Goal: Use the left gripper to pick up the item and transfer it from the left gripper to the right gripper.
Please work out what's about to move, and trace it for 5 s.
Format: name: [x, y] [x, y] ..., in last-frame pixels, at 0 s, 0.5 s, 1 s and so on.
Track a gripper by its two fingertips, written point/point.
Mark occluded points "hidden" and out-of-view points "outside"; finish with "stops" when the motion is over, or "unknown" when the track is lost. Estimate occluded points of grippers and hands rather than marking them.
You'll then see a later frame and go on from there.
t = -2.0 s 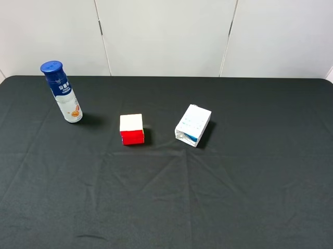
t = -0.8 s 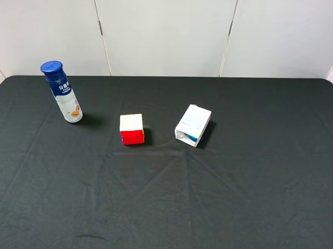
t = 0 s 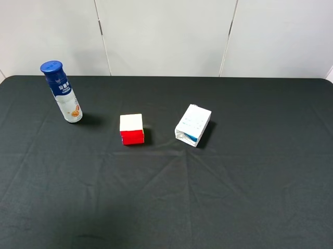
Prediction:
blue and white yogurt bottle: [63, 92] [63, 92] [63, 92] [63, 92] [63, 92] [64, 92] [59, 78] [68, 41] [132, 48] [190, 81] [199, 85]
left gripper: outside [0, 72]/[16, 70] [8, 86]/[55, 85] [30, 88]/[72, 89] [46, 89]/[80, 91] [51, 87]/[74, 89] [45, 71]/[68, 72] [51, 35]/[75, 31] [114, 39]/[139, 35] [172, 71]/[197, 67] [181, 76]/[206, 71]

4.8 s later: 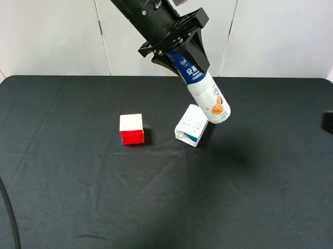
blue and white yogurt bottle: [199, 86] [199, 85] [201, 84] [205, 83] [205, 85] stops
left gripper: [181, 76]/[206, 71] [181, 76]/[206, 71] [184, 75]/[209, 70] [188, 74]/[212, 67] [186, 76]/[211, 69] [171, 81]/[207, 76] [152, 55]/[193, 53] outside outside outside outside
right gripper: [322, 120]/[332, 83] [234, 108]/[264, 73] [188, 110]/[217, 79] [184, 109]/[214, 78] [191, 102]/[210, 84] [192, 104]/[209, 87] stops

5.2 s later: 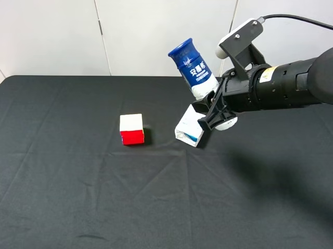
blue and white yogurt bottle: [203, 86] [206, 93] [264, 89] [267, 122] [261, 131] [259, 136] stops
right gripper: [192, 105]/[210, 88] [195, 112]/[214, 97] [248, 105]/[271, 98] [254, 135]/[277, 130] [249, 143]/[272, 137] [242, 141]/[276, 137] [247, 131]/[283, 129] [281, 108]/[316, 107] [330, 114]/[332, 114] outside outside

